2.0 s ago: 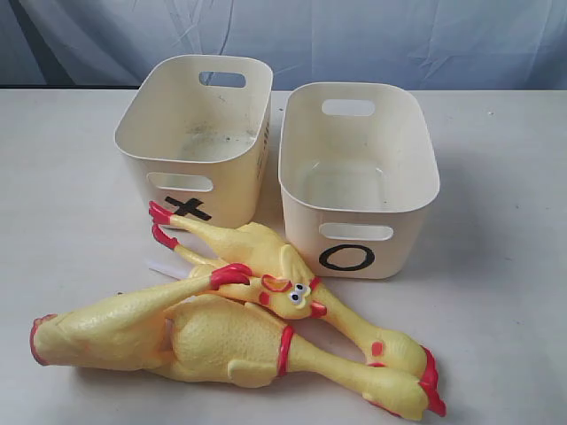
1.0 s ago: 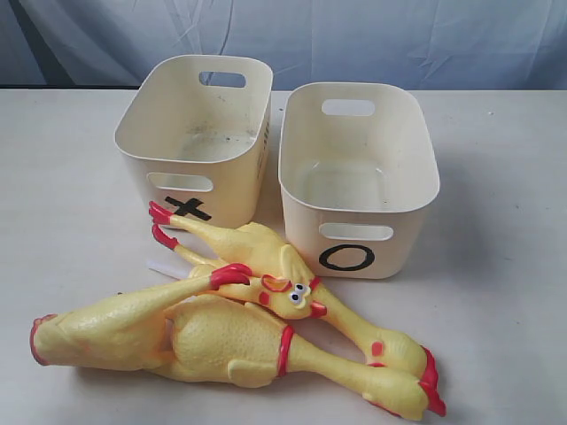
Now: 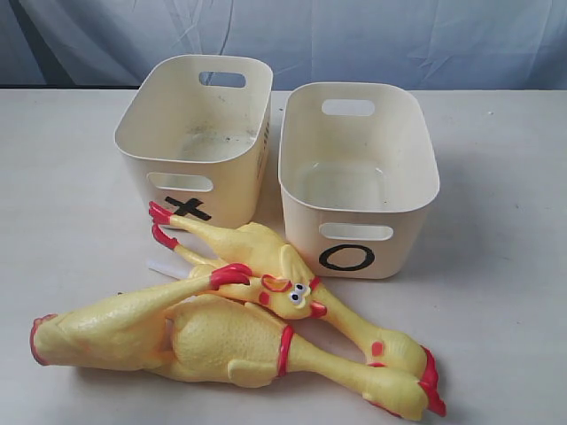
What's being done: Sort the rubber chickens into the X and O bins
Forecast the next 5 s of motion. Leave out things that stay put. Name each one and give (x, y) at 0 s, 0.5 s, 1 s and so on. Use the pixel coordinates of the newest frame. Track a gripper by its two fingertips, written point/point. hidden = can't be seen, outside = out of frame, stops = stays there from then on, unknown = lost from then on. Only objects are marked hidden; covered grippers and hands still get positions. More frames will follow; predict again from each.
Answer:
headless rubber chicken body: (120, 326) (120, 326) (120, 326) (120, 326) (120, 326) (120, 326) (121, 324) (108, 290) (66, 191) hidden (207, 37)
robot's right gripper: outside outside outside (116, 317)/(120, 312) (100, 230)/(147, 198) (117, 343)/(129, 297) (127, 325)/(136, 265) (138, 327)/(145, 292) (84, 244)/(96, 208) outside outside/(236, 4)

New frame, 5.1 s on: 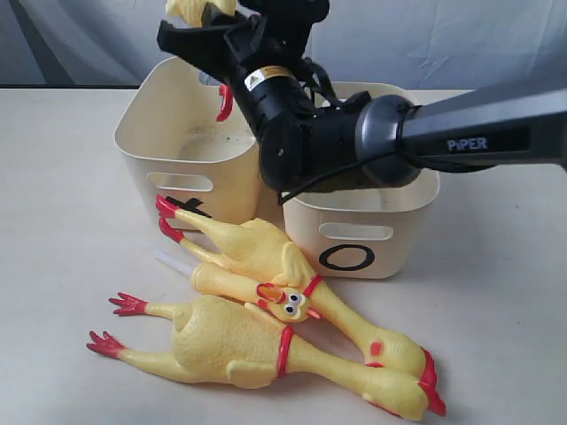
headless rubber chicken body: (207, 37) (199, 142) stops
rubber chicken head with white tube: (248, 290) (248, 290) (248, 290) (248, 290) (248, 295) (248, 299) (238, 215) (220, 66) (200, 93) (181, 142) (181, 142)
whole yellow rubber chicken: (261, 354) (261, 354) (261, 354) (261, 354) (259, 358) (257, 361) stops
robot's right gripper: (209, 17)/(233, 23) (178, 29)/(225, 39) outside (301, 292)/(322, 254) (263, 325)/(291, 283) (265, 311)/(279, 292) (184, 96)/(196, 91) (220, 42)/(230, 44) (191, 59)/(230, 68) (253, 151)/(284, 127) (381, 353)/(395, 317)

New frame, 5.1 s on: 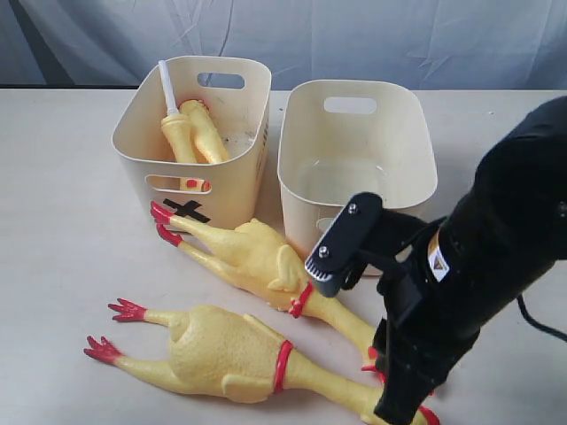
whole yellow rubber chicken: (256, 366) (256, 365) (261, 344) (262, 334) (256, 354) (214, 360) (97, 271) (127, 308) (168, 352) stops
whole yellow rubber chicken: (291, 285) (291, 285) (290, 285) (291, 284) (291, 284) (291, 284) (291, 283) (288, 278) stops
robot's right gripper: (383, 377)/(397, 340) outside/(372, 395) (351, 417)/(365, 384) (353, 418)/(368, 380) (358, 423)/(369, 399) outside (137, 254)/(161, 222) (145, 95)/(171, 68) (258, 335)/(272, 277) (268, 359)/(279, 320) (268, 369)/(280, 330)

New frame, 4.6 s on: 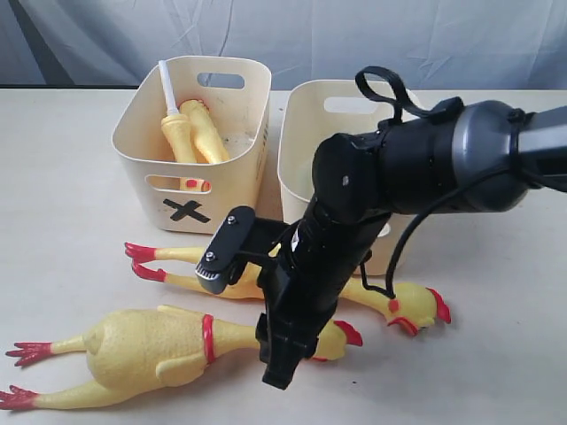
whole yellow rubber chicken: (168, 352) (168, 353) (173, 355) (116, 277) (204, 129) (317, 6) (342, 37) (342, 85) (340, 104) stops
robot's right gripper: (267, 362)/(279, 320) (268, 372)/(280, 333) (261, 392)/(269, 376) (211, 352)/(220, 335) (188, 93)/(207, 84) outside (348, 88)/(364, 87) (340, 114)/(360, 115) (308, 86)/(349, 79) (137, 186)/(166, 142) (369, 294)/(369, 248)

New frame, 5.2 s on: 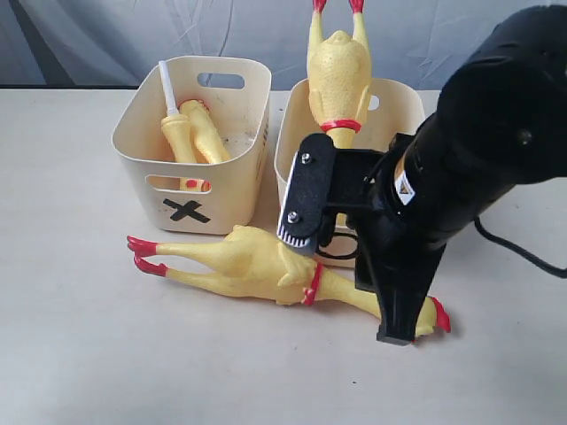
whole yellow rubber chicken: (286, 276) (286, 276) (286, 276) (286, 276) (284, 267) (273, 282) (262, 296) (195, 285) (182, 51) (324, 4) (349, 38)
robot's right gripper: (363, 288)/(366, 243) (281, 276)/(292, 237) (215, 277)/(224, 236) (205, 277)/(214, 238) (196, 273)/(206, 235) (200, 263)/(207, 230) (215, 254)/(220, 233) (148, 259)/(152, 241) outside outside outside

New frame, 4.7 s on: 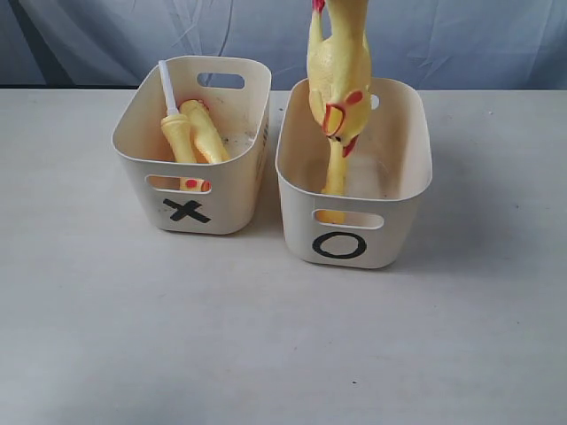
whole yellow rubber chicken: (347, 4) (351, 55) (354, 99) stops
robot's right gripper: outside outside outside outside (325, 325)/(325, 325) (413, 241)/(413, 241) outside outside outside outside outside

